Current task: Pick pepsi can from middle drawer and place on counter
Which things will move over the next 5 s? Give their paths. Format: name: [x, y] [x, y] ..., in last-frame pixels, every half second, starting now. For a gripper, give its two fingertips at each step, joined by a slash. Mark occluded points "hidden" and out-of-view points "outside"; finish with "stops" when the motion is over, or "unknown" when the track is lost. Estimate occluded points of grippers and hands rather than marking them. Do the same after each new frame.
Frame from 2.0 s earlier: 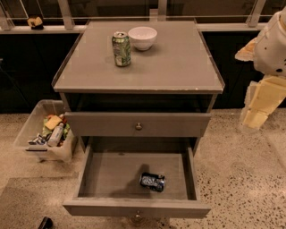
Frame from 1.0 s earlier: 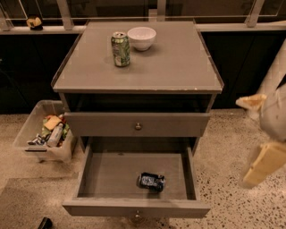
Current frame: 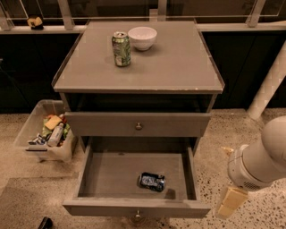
robot gripper: [221, 216]/[222, 148] [214, 218]/[214, 151] [198, 221]/[192, 159] [181, 215]/[176, 157] [174, 201]/[170, 149] [174, 194]/[176, 146] [173, 192]/[177, 144] [171, 193]/[175, 149] [168, 194]/[171, 153] [164, 196]/[167, 157] [160, 198]/[162, 160]

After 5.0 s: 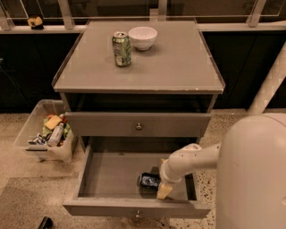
blue pepsi can: [152, 182] [152, 183] [152, 184] [152, 185] [151, 187] [151, 187] [151, 187] [150, 190] [150, 180] [148, 169] [146, 165]
robot gripper: [160, 198]/[162, 160] [156, 199]/[157, 165] [153, 200]/[153, 167] [153, 200]/[153, 170] [153, 200]/[153, 176] [153, 200]/[153, 176] [153, 200]/[152, 176] [152, 200]/[153, 180] [152, 191]/[153, 171] [151, 180]/[152, 160] [149, 177]/[150, 156]

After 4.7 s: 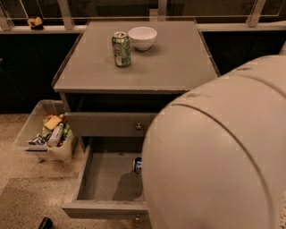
blue pepsi can: [147, 167] [146, 164] [150, 150] [160, 130] [172, 108] [169, 115] [164, 133] [163, 145] [162, 140] [162, 136] hidden
robot gripper: [150, 178]/[151, 158] [149, 176]/[150, 155] [154, 163]/[155, 141] [163, 143]/[164, 120] [174, 121]/[175, 98] [171, 128]/[172, 105] [167, 146]/[166, 121] [165, 157]/[163, 131] [164, 153]/[163, 128] [163, 140]/[163, 114] [162, 113]/[161, 88]

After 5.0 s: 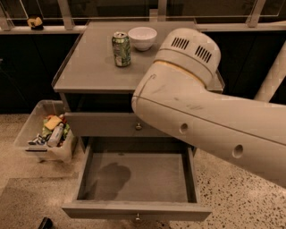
blue pepsi can: hidden hidden hidden [185, 60] [187, 53] [204, 54] [211, 61] [213, 68] [212, 68] [203, 66] [195, 65]
robot gripper: [162, 113]/[161, 88] [171, 101]/[170, 77] [182, 87]/[179, 63] [190, 75]/[186, 51] [192, 67]/[188, 43] [207, 68]/[202, 44] [213, 74]/[209, 50] [214, 79]/[210, 56] [214, 79]/[210, 56] [206, 78]/[201, 54] [198, 76]/[192, 53]

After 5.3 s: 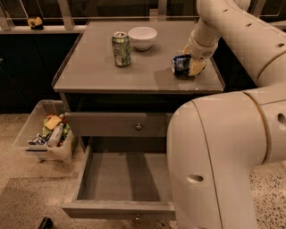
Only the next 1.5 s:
robot gripper: [192, 75]/[185, 52] [192, 76]/[185, 52] [197, 82]/[183, 49] [201, 88]/[181, 45]

